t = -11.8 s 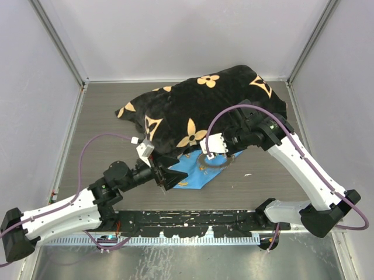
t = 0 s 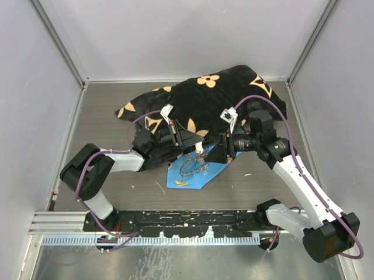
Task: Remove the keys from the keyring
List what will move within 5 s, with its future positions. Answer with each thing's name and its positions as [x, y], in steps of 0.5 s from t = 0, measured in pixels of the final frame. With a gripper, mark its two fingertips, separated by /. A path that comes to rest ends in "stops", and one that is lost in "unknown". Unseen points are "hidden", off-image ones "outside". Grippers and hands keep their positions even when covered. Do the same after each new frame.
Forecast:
large metal keyring with keys: [195, 165] [196, 165] [197, 165] [198, 166] [199, 166] [200, 166] [201, 166] [203, 166] [204, 166] stops
robot's left gripper: [203, 137]/[203, 137] [203, 136]/[203, 136] [204, 137]/[203, 137] [204, 137]/[204, 137] [205, 137]/[205, 137] [199, 141]/[197, 140] [191, 151]/[193, 159] [187, 152]/[191, 164] [191, 152]/[195, 165] [197, 149]/[202, 159] [199, 146]/[205, 153]
robot's right gripper: [205, 159]/[209, 154] [202, 151]/[205, 148] [201, 148]/[203, 147] [200, 147]/[201, 147] [200, 148]/[200, 148] [202, 153]/[202, 153] [207, 151]/[207, 150] [215, 151]/[215, 151] [215, 153]/[214, 152] [218, 149]/[218, 149] [219, 149]/[219, 149]

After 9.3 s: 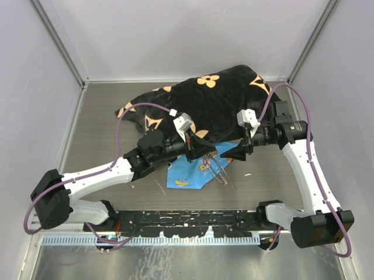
large metal keyring with keys: [216, 168] [214, 168] [213, 168] [212, 167] [212, 168] [212, 170] [210, 172] [208, 173] [209, 173] stops
robot's left gripper: [214, 146]/[215, 146] [209, 147]/[210, 148] [210, 149]/[210, 149] stops
robot's right gripper: [220, 155]/[219, 141] [221, 147]/[221, 142] [215, 152]/[215, 150] [213, 155]/[213, 152] [213, 156]/[213, 154] [214, 161]/[213, 155] [213, 160]/[212, 152] [212, 160]/[211, 155] [212, 160]/[211, 156] [211, 160]/[211, 159] [212, 160]/[212, 160]

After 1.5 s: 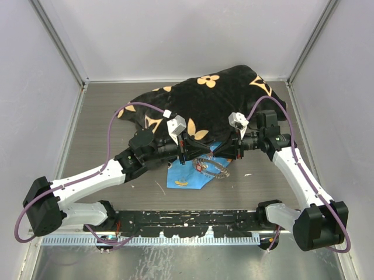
large metal keyring with keys: [212, 167] [212, 168] [212, 169] [210, 172] [208, 173] [209, 173] [211, 170] [211, 172] stops
robot's right gripper: [213, 155]/[213, 152] [213, 156]/[213, 154] [214, 161]/[213, 155] [214, 159]/[212, 152] [212, 160]/[211, 155] [212, 160]/[211, 156] [211, 160]/[211, 159] [212, 160]/[212, 160] [211, 161]/[211, 161] stops

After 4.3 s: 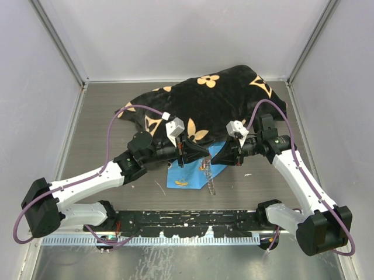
large metal keyring with keys: [208, 175] [210, 174] [209, 174] [208, 174] [208, 174] [209, 175] [210, 174] [213, 174] [215, 177] stops
robot's left gripper: [208, 151]/[209, 152] [209, 151]/[209, 151] [210, 151]/[210, 152] [204, 151]/[204, 152] [201, 153]/[202, 155] [191, 153]/[195, 160] [194, 158]/[196, 162] [194, 158]/[195, 161] [203, 162]/[205, 166] [207, 164]/[209, 168] [210, 165]/[212, 169]

